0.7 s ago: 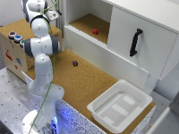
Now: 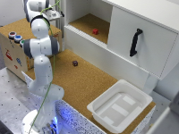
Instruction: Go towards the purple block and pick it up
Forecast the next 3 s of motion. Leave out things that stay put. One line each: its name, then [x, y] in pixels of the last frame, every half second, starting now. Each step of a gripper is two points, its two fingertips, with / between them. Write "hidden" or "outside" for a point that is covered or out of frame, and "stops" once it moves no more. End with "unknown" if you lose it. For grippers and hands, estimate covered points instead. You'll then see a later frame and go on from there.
gripper: [48, 24]/[39, 26] [56, 30]/[46, 30] [66, 41]/[56, 41] [72, 49]/[62, 49] [75, 53]/[66, 55] [78, 57]/[69, 59] [79, 58]/[71, 60]

